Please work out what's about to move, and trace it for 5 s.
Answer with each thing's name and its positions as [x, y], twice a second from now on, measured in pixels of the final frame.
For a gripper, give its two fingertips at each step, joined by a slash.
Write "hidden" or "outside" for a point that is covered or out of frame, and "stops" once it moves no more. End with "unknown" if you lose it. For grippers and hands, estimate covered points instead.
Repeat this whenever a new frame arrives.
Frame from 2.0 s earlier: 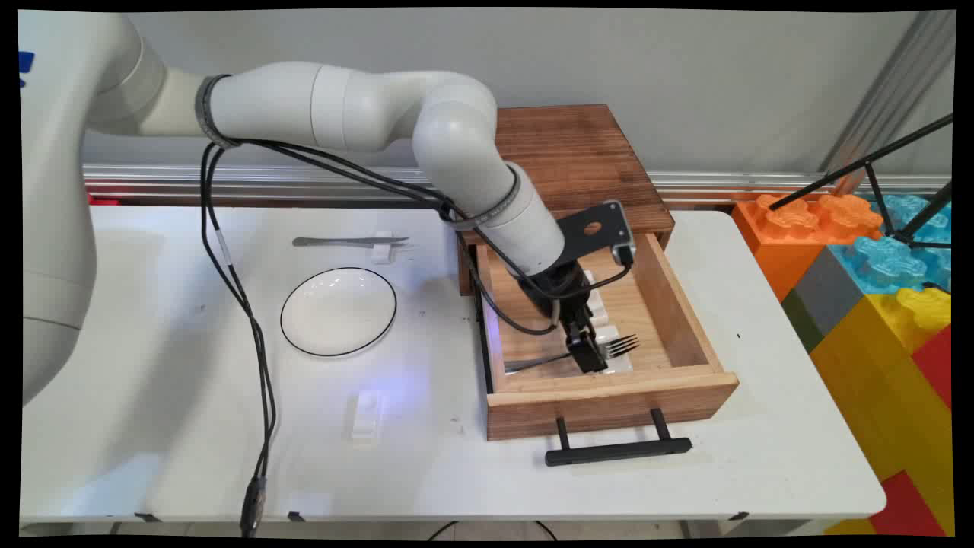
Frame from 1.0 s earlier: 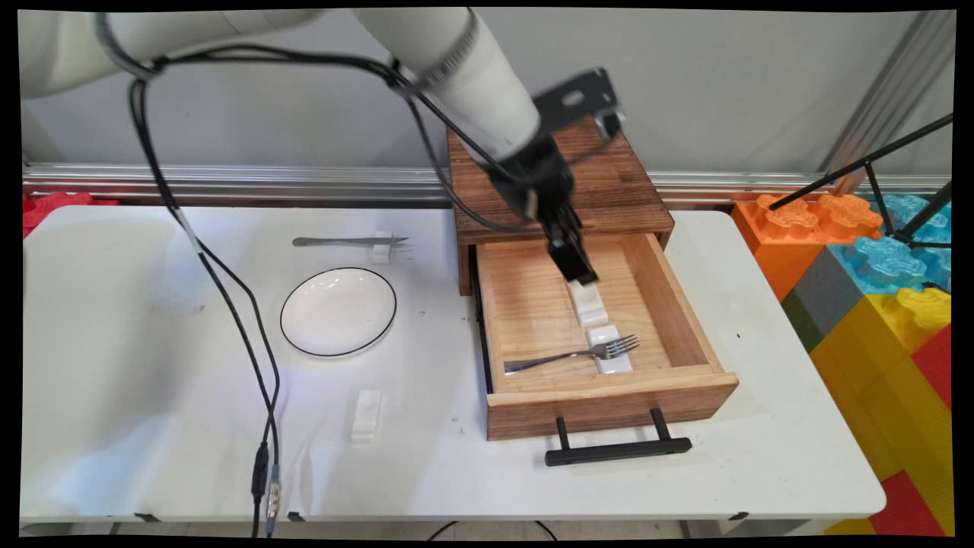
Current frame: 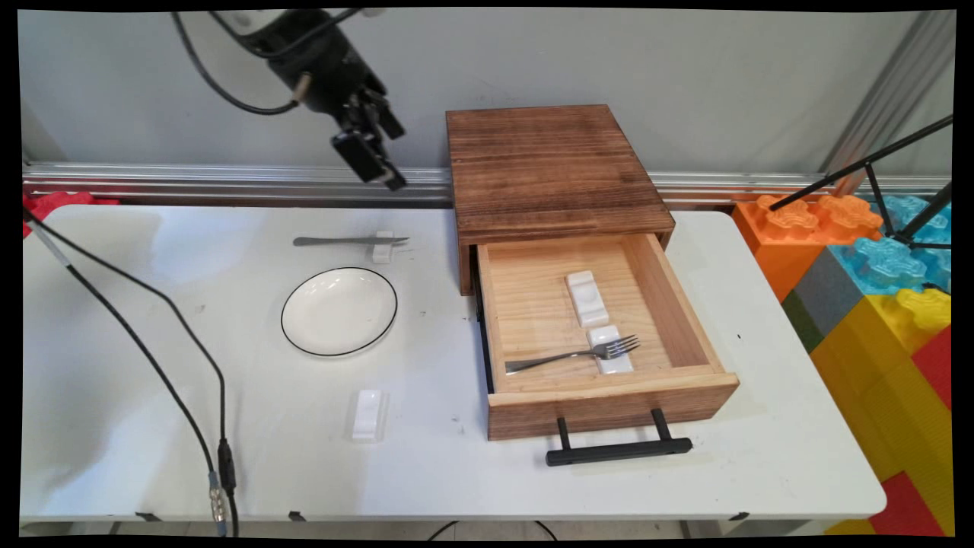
black robot gripper: [399, 187]/[399, 135] [358, 183]/[361, 137] [330, 192]/[335, 151] [315, 209]/[321, 171] [315, 219]/[322, 183] [318, 228]/[326, 193] [324, 241]/[333, 204] [330, 244]/[341, 207] [334, 244]/[344, 206] [341, 244]/[349, 207] [345, 246]/[351, 210]

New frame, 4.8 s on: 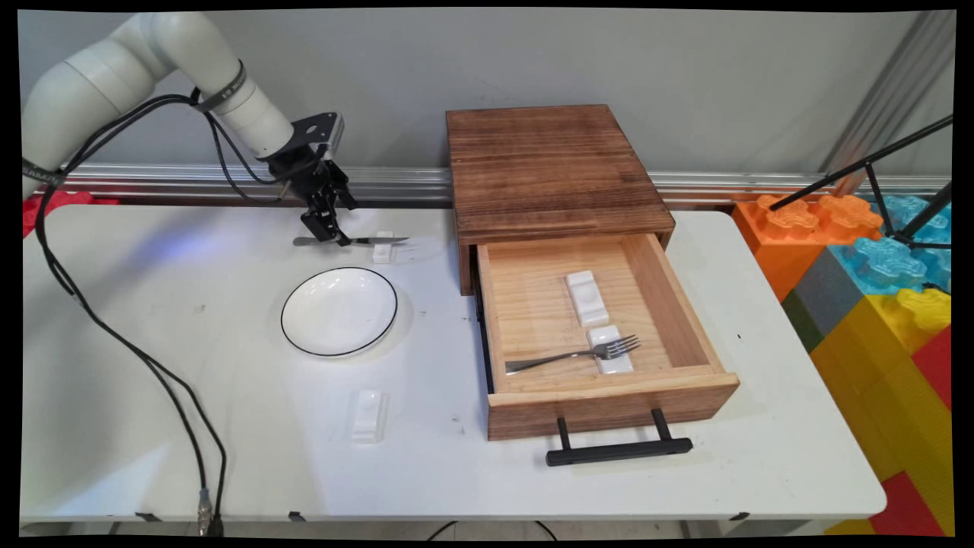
silver table knife: [350, 241] [350, 241] [350, 241] [349, 241] [347, 242] [349, 235] [342, 209] [311, 186] [301, 176] [345, 186] [420, 208]
black robot gripper: [345, 245]/[352, 209] [345, 247]/[351, 211] [345, 249]/[350, 218] [345, 249]/[349, 227] [343, 249]/[346, 234] [346, 240]/[347, 230] [338, 212]/[339, 203] [307, 192]/[308, 182] [296, 185]/[298, 173] [342, 195]/[343, 182] [418, 217]/[418, 205]

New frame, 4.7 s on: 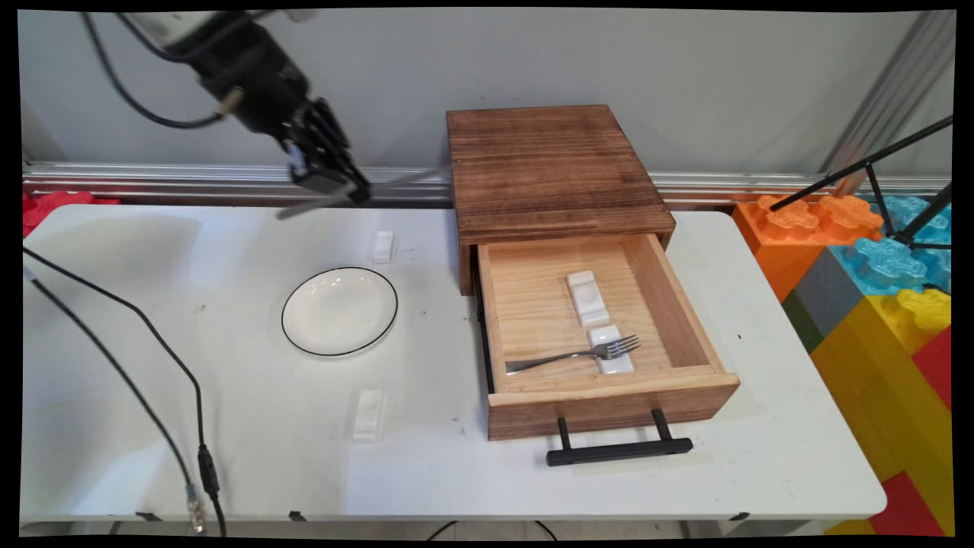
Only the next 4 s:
silver table knife: [365, 190] [448, 216] [530, 242] [576, 260] [581, 270] [578, 283] [575, 292] [573, 300] [571, 308]
black robot gripper: [362, 199]/[364, 187] [445, 225]/[446, 213] [528, 251]/[527, 239] [574, 270]/[573, 258] [580, 280]/[577, 268] [576, 293]/[573, 281] [574, 304]/[571, 288] [572, 314]/[569, 293] [571, 324]/[566, 299]

